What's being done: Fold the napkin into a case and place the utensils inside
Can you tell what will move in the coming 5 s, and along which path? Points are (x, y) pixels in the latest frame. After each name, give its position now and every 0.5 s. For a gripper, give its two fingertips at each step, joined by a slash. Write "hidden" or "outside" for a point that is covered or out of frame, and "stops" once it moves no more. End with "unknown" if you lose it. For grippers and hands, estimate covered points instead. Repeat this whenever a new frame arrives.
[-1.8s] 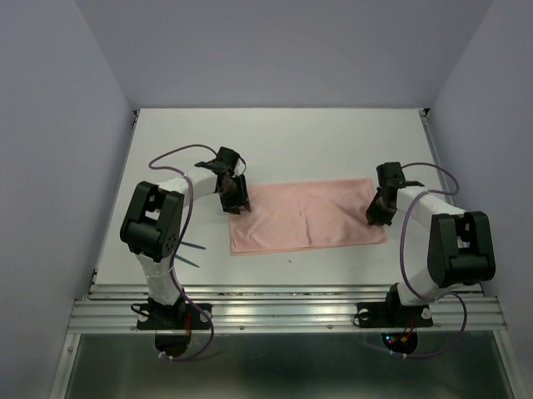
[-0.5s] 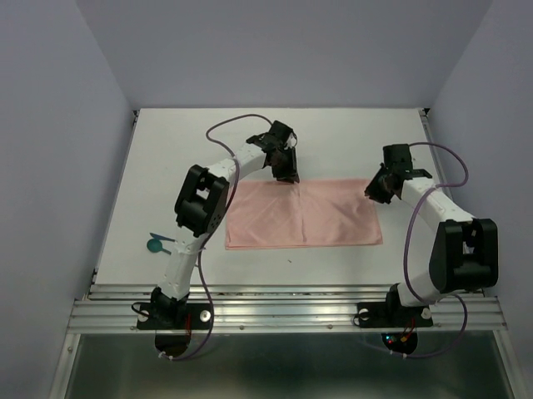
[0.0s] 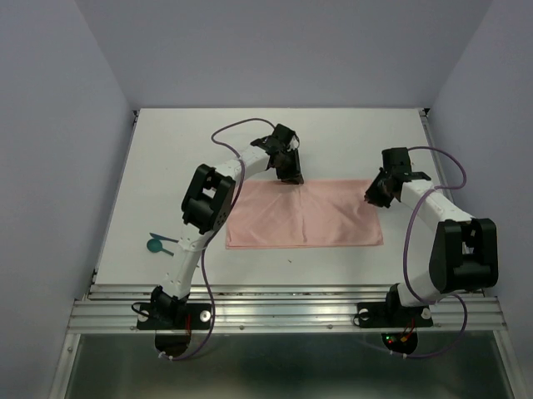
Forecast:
robot's left gripper: (299, 183)/(303, 182) (297, 180)/(301, 180) (271, 168)/(275, 167) (231, 178)/(235, 177) (233, 181)/(238, 180) (232, 177)/(237, 176) (256, 167)/(261, 167) (255, 168)/(260, 167) (236, 181)/(243, 180) (224, 193)/(233, 192) (220, 196)/(228, 194)
robot's right gripper: (367, 199)/(369, 200) (367, 202)/(369, 203) (367, 200)/(369, 201) (366, 200)/(367, 201) (366, 202)/(368, 203) (373, 197)/(376, 198) (370, 203)/(378, 206) (367, 202)/(374, 205) (369, 204)/(369, 204) (368, 206)/(368, 206) (365, 199)/(365, 199)

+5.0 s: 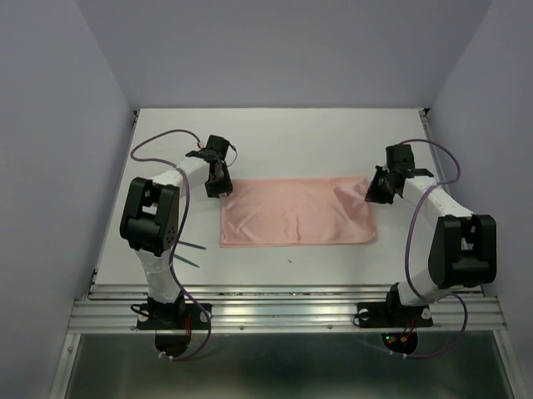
pink napkin: (297, 211) (296, 211) (295, 211) (294, 210) (290, 211) (283, 212) (278, 213) stops
robot's left gripper: (220, 196)/(228, 194) (210, 195)/(218, 192) (211, 203)/(218, 200) (227, 201)/(234, 198) (239, 203)/(245, 201) (239, 203)/(246, 201) (240, 203)/(247, 201) (240, 204)/(247, 201) (236, 209)/(242, 207) (231, 213)/(231, 213) (237, 211)/(237, 211)
robot's right gripper: (365, 199)/(365, 199) (356, 198)/(356, 198) (350, 193)/(350, 193) (334, 184)/(334, 184) (298, 183)/(298, 183) (267, 191)/(267, 191) (257, 195)/(257, 195) (250, 197)/(250, 197) stops

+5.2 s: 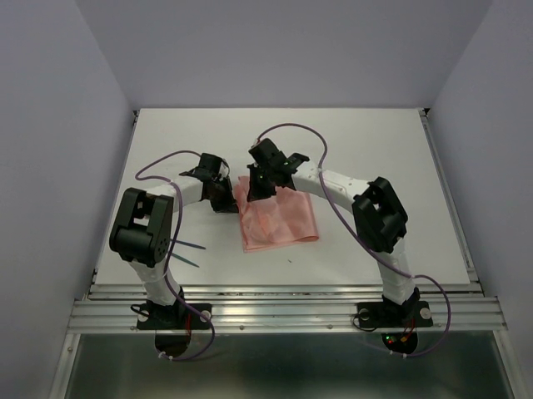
robot's left gripper: (238, 211)/(238, 211) (239, 210)/(239, 210) (239, 210)/(239, 210) (232, 216)/(232, 216) (219, 213)/(219, 213) (232, 205)/(232, 205) (235, 231)/(235, 231) (237, 205)/(237, 205) (244, 188)/(244, 188) (243, 185)/(243, 185) (236, 190)/(236, 190)
robot's right gripper: (247, 200)/(247, 200) (240, 198)/(240, 198) (238, 204)/(238, 204) (232, 205)/(233, 205) (233, 210)/(239, 210) (263, 224)/(265, 224) (296, 228)/(296, 228) (303, 231)/(304, 231) (300, 201)/(302, 201) (288, 177)/(290, 177) (291, 175)/(293, 175)

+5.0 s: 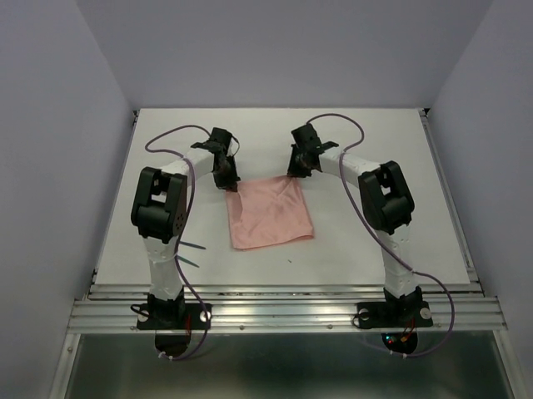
pink napkin: (269, 212) (270, 216) (270, 215) (269, 216) (263, 213) (254, 205) (253, 199) (254, 199) (260, 200) (268, 201) (269, 201)
robot's left gripper: (236, 190)/(236, 190) (237, 194)/(237, 194) (242, 225)/(242, 225) (245, 244)/(245, 244) (244, 214)/(244, 214) (226, 196)/(226, 196) (223, 200)/(223, 200) (223, 197)/(223, 197) (224, 201)/(224, 201) (221, 207)/(229, 205) (218, 214)/(222, 213)
robot's right gripper: (291, 175)/(293, 175) (292, 180)/(295, 180) (298, 209)/(301, 209) (300, 239)/(303, 239) (298, 237)/(300, 238) (286, 221)/(288, 222) (284, 199)/(286, 200) (264, 173)/(266, 174) (294, 180)/(296, 181) (293, 183)/(300, 185) (298, 172)/(306, 174)

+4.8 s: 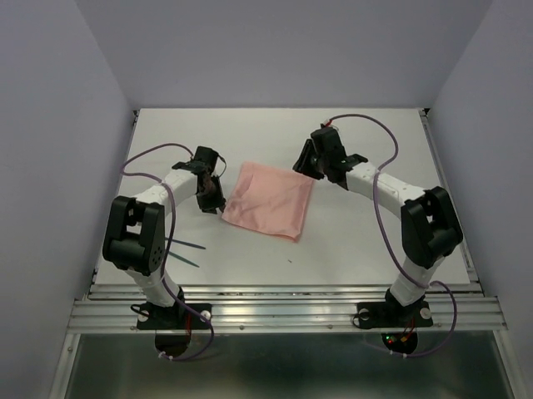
robot's left gripper: (217, 212)/(223, 211) (222, 215)/(226, 214) (224, 215)/(228, 214) (225, 215)/(231, 214) (221, 208)/(224, 208) (226, 213)/(233, 211) (227, 217)/(233, 216) (224, 218)/(232, 216) (226, 220)/(229, 219) (229, 214)/(229, 214) (247, 192)/(247, 192)
robot's right gripper: (295, 167)/(303, 170) (300, 176)/(308, 179) (300, 177)/(308, 180) (299, 178)/(307, 181) (298, 179)/(306, 181) (297, 179)/(305, 182) (297, 179)/(305, 182) (296, 182)/(304, 185) (296, 183)/(303, 186) (296, 183)/(304, 186) (319, 169)/(337, 178)

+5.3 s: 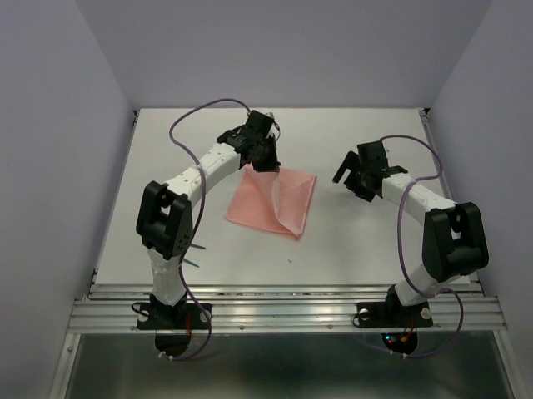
robot's left gripper: (278, 170)/(278, 170) (300, 175)/(300, 175) (304, 175)/(304, 175) (306, 173)/(306, 173) (306, 172)/(306, 172) (305, 175)/(305, 175) (304, 177)/(304, 177) (307, 173)/(307, 173) (312, 177)/(312, 177) (311, 178)/(315, 177) (308, 163)/(311, 162)
robot's right gripper: (335, 180)/(356, 192) (336, 180)/(357, 192) (336, 183)/(357, 194) (307, 214)/(307, 214) (293, 228)/(293, 228) (293, 239)/(293, 239) (307, 220)/(308, 221) (328, 217)/(332, 218) (330, 218)/(334, 219) (330, 218)/(334, 219) (324, 209)/(327, 210)

